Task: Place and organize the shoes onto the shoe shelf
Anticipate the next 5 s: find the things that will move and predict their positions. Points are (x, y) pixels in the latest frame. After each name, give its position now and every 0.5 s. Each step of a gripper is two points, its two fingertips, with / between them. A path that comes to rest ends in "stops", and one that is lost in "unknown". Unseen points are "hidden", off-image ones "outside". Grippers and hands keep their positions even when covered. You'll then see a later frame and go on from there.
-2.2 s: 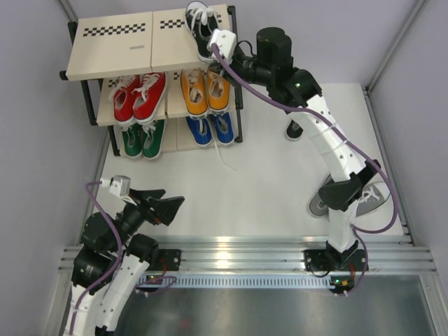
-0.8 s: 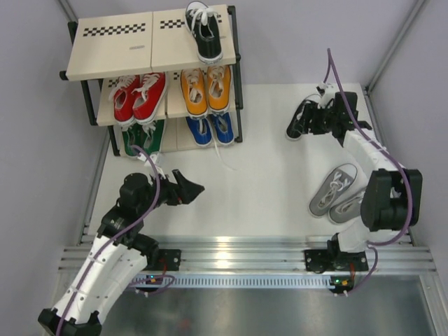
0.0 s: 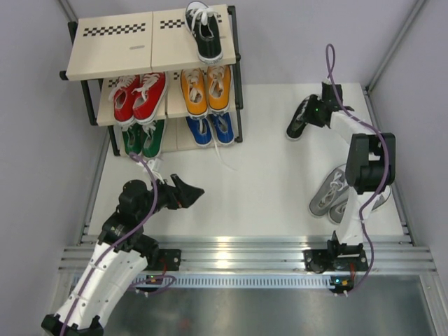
black sneaker with white laces: (302, 117) (303, 124) (296, 139) (283, 153) (272, 163) (267, 166) (265, 168) (266, 168) (265, 176) (251, 192) (240, 175)
robot's left gripper: (187, 191)/(203, 190) (190, 192)/(204, 191) (196, 194)/(209, 192) (219, 198)/(236, 199) (239, 197)/(257, 201) (247, 192)/(267, 196) (256, 182)/(276, 183) (260, 178)/(270, 179) (263, 181)/(263, 181) (241, 195)/(242, 195) (225, 179)/(226, 179)
robot's right gripper: (301, 119)/(309, 122) (305, 123)/(306, 123) (301, 142)/(302, 142) (286, 158)/(287, 158) (280, 167)/(280, 167) (274, 172)/(274, 172) (273, 173)/(274, 173) (273, 173)/(274, 173) (273, 178)/(274, 176) (276, 187)/(279, 173) (290, 176)/(296, 163)

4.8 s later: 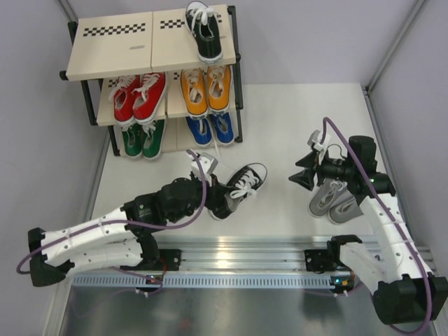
black sneaker with white laces: (238, 191) (246, 142) (253, 70) (185, 22) (163, 24) (168, 28) (172, 30) stops
robot's left gripper: (227, 187)/(228, 187) (227, 139)/(228, 140) (230, 67)/(231, 67) (164, 9)/(165, 9) (144, 14)/(145, 13) (163, 26)/(163, 26) (161, 31)/(169, 24) (157, 31)/(160, 29) (173, 33)/(173, 33) (157, 19)/(158, 19) (142, 20)/(151, 10)

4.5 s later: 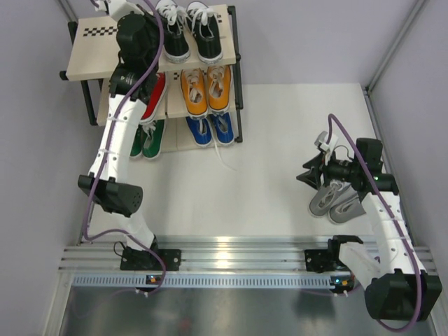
robot's left gripper: (157, 19)/(158, 19) (142, 20)/(151, 10) (145, 18)/(159, 5) (160, 28)/(173, 17) (164, 33)/(174, 25) (165, 34)/(177, 26) (168, 35)/(180, 28) (174, 34)/(184, 29) (166, 30)/(180, 24) (134, 17)/(134, 17) (141, 29)/(141, 29)

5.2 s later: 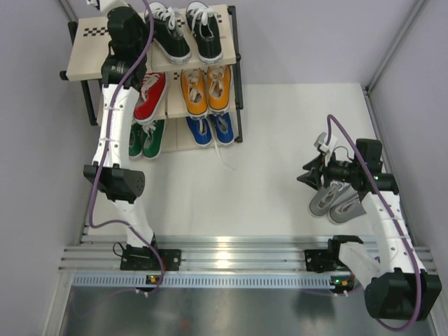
black sneaker with white laces: (168, 33) (175, 32) stops
robot's left gripper: (143, 25)/(143, 25) (155, 21)/(155, 21) (160, 21)/(160, 21) (153, 23)/(157, 20) (145, 32)/(156, 25) (151, 127)/(164, 129) (158, 161)/(170, 163) (158, 167)/(170, 169) (158, 168)/(172, 170) (165, 177)/(178, 177) (172, 183)/(184, 184)
robot's right gripper: (298, 177)/(303, 167) (298, 177)/(304, 168) (299, 177)/(304, 167) (299, 177)/(304, 168) (282, 125)/(284, 116) (219, 79)/(220, 77) (212, 64)/(214, 62) (207, 62)/(208, 60) (210, 72)/(215, 64) (311, 141)/(323, 130) (335, 193)/(352, 184)

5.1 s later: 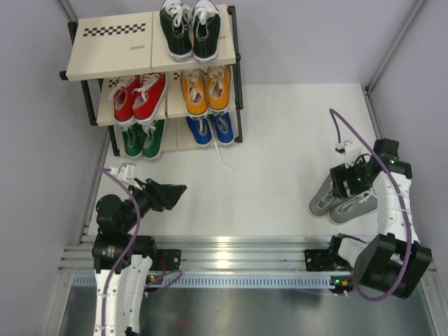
grey sneaker with white laces: (333, 190) (331, 189) (327, 186) (286, 184) (265, 182) (261, 183) (257, 187) (257, 188) (242, 194) (235, 205) (236, 210)
robot's left gripper: (173, 185)/(185, 185) (175, 186)/(186, 186) (180, 194)/(189, 190) (181, 193)/(191, 186) (191, 193)/(203, 187) (236, 194)/(253, 192) (248, 195)/(263, 194) (254, 199)/(264, 200) (248, 193)/(248, 193) (229, 196)/(229, 196) (223, 216)/(225, 218)
robot's right gripper: (334, 194)/(351, 186) (327, 192)/(339, 187) (331, 188)/(331, 188) (287, 174)/(288, 174) (269, 174)/(269, 173) (260, 180)/(261, 180) (258, 178)/(266, 168) (278, 166)/(287, 156) (285, 162)/(295, 151) (286, 163)/(294, 153) (285, 165)/(293, 154)

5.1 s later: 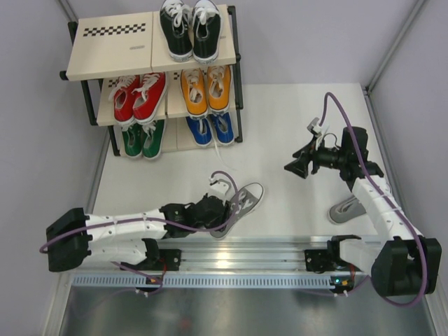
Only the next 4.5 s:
grey sneaker with white laces: (237, 210) (237, 211) (239, 209) (242, 193) (223, 127) (174, 50) (125, 21) (97, 29) (97, 30) (97, 34)
robot's left gripper: (220, 215)/(229, 219) (216, 216)/(231, 225) (221, 220)/(221, 220) (226, 208)/(226, 208) (200, 146)/(200, 146) (147, 65)/(147, 65) (109, 25)/(109, 25) (83, 44)/(83, 44) (83, 35)/(91, 32) (80, 33)/(91, 29)
robot's right gripper: (285, 166)/(293, 155) (285, 166)/(293, 155) (285, 166)/(293, 155) (277, 175)/(284, 157) (284, 168)/(294, 151) (285, 169)/(294, 152) stops

